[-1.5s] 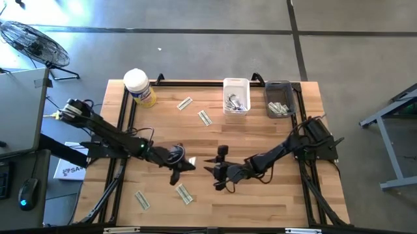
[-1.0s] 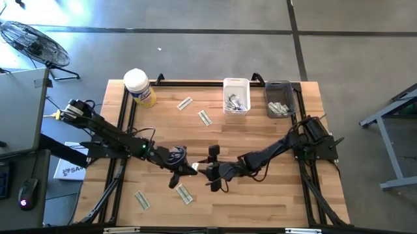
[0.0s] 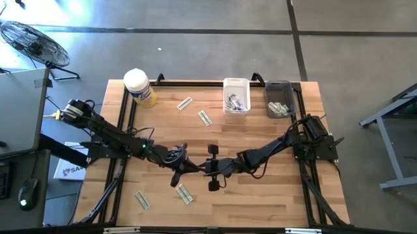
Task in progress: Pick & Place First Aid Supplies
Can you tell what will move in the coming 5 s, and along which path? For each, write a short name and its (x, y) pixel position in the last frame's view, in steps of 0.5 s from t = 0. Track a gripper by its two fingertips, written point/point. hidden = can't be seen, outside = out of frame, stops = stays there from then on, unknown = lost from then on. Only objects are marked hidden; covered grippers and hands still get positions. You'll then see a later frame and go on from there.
wrapped adhesive bandage: (198, 168) hidden hidden hidden hidden hidden (273, 107) stops
robot's left gripper: (200, 171)/(200, 172) (201, 166)/(199, 176) (201, 165)/(199, 175) (201, 165)/(199, 175) (200, 164)/(199, 175) (201, 146)/(203, 155) (202, 135)/(207, 142) (202, 121)/(208, 127) (206, 115)/(213, 121) (205, 117)/(210, 121) (205, 118)/(206, 119)
robot's right gripper: (196, 168)/(196, 168) (213, 152)/(214, 152) (261, 111)/(261, 111) (283, 101)/(283, 101) (280, 103)/(283, 101) (259, 109)/(264, 106) (229, 146)/(232, 141) (226, 162)/(228, 157) stops

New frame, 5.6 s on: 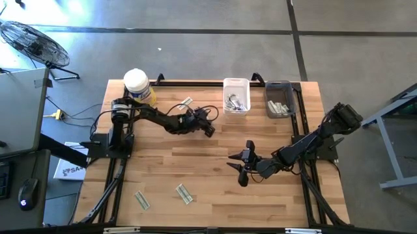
wrapped adhesive bandage: hidden hidden hidden hidden (214, 137) (214, 143) (215, 152) (216, 162) hidden hidden hidden
robot's left gripper: (206, 119)/(212, 123) (205, 121)/(211, 126) (202, 124)/(207, 129) (203, 127)/(206, 130) (208, 131)/(208, 132) (213, 160)/(213, 160) (215, 165)/(215, 165) (218, 165)/(218, 165) (216, 161)/(217, 167) (204, 159)/(204, 169) (204, 159)/(205, 168)
robot's right gripper: (227, 164)/(228, 158) (227, 163)/(229, 158) (227, 163)/(229, 158) (227, 163)/(229, 158) (228, 163)/(229, 158) (224, 172)/(225, 164) (216, 169)/(218, 160) (217, 168)/(217, 164) (217, 166)/(217, 166) (242, 136)/(242, 136) (271, 107)/(271, 107)

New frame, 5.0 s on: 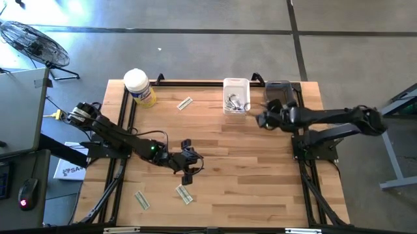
robot's left gripper: (204, 159)/(205, 168) (204, 156)/(205, 165) (193, 134)/(198, 140) (190, 114)/(196, 118) (186, 105)/(192, 109) (184, 101)/(190, 105) (182, 102)/(188, 105) (183, 105)/(188, 107) (185, 108)/(187, 109) (191, 115)/(191, 115) (200, 135)/(200, 135)
robot's right gripper: (271, 107)/(271, 107) (280, 104)/(283, 103) (279, 102)/(285, 99) (278, 104)/(286, 102) (276, 100)/(286, 99) (258, 103)/(267, 99) (244, 127)/(250, 120) (232, 147)/(235, 137) (231, 148)/(234, 138) (232, 149)/(234, 138) (224, 152)/(227, 141)

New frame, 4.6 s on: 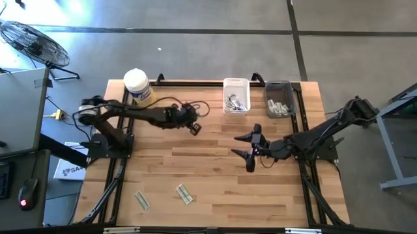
wrapped adhesive bandage: hidden hidden hidden (197, 146) (197, 143) (198, 140) (230, 118) hidden hidden hidden hidden
robot's left gripper: (193, 117)/(193, 118) (198, 136)/(199, 137) (197, 145)/(197, 145) (197, 147)/(197, 147) (198, 148)/(198, 149) (196, 145)/(199, 154) (191, 149)/(194, 160) (192, 150)/(194, 161) (192, 152)/(194, 163) stops
robot's right gripper: (231, 150)/(234, 139) (221, 151)/(224, 140) (203, 156)/(206, 145) (199, 148)/(203, 141) (200, 147)/(200, 147) (202, 143)/(203, 143) (231, 123)/(231, 123) (265, 102)/(265, 102) (278, 103)/(280, 102) (282, 107)/(290, 104) (268, 102)/(274, 101)

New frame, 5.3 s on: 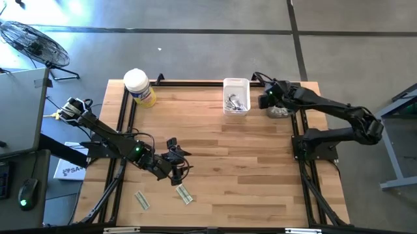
robot's left gripper: (192, 155)/(193, 166) (192, 155)/(193, 166) (192, 155)/(193, 166) (190, 159)/(190, 170) (182, 184)/(181, 196) (184, 186)/(183, 198) (188, 192)/(185, 207) (188, 194)/(186, 205) (188, 194)/(187, 199) (189, 195)/(189, 195) (193, 191)/(192, 192)
robot's right gripper: (270, 100)/(275, 99) (269, 104)/(274, 103) (277, 106)/(281, 105) (279, 101)/(284, 100) (248, 124)/(252, 121) (237, 136)/(241, 133) (235, 138)/(238, 135) (235, 138)/(238, 135) (235, 139)/(238, 136) (233, 142)/(236, 138) (214, 167)/(214, 161)

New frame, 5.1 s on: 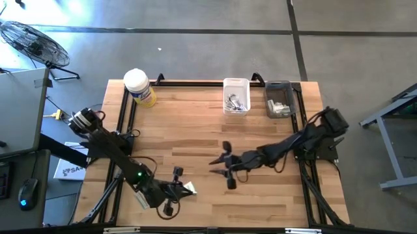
wrapped adhesive bandage: (189, 188) (195, 192) (197, 191) (207, 176) (217, 160) (223, 151) hidden hidden hidden (284, 106) (284, 106)
robot's left gripper: (193, 193)/(193, 194) (199, 196)/(199, 197) (200, 195)/(200, 196) (200, 193)/(200, 194) (195, 191)/(193, 201) (181, 193)/(179, 204) (182, 192)/(180, 203) (184, 188)/(182, 199) (174, 203)/(170, 214) (143, 209)/(144, 219) (142, 202)/(141, 212)
robot's right gripper: (210, 171)/(210, 165) (199, 196)/(196, 189) (197, 193)/(195, 186) (196, 190)/(196, 190) (201, 183)/(201, 183) (245, 128)/(245, 128) (282, 102)/(282, 102) (282, 103)/(287, 100) (268, 109)/(273, 106) (245, 120)/(249, 116) (243, 120)/(247, 116)

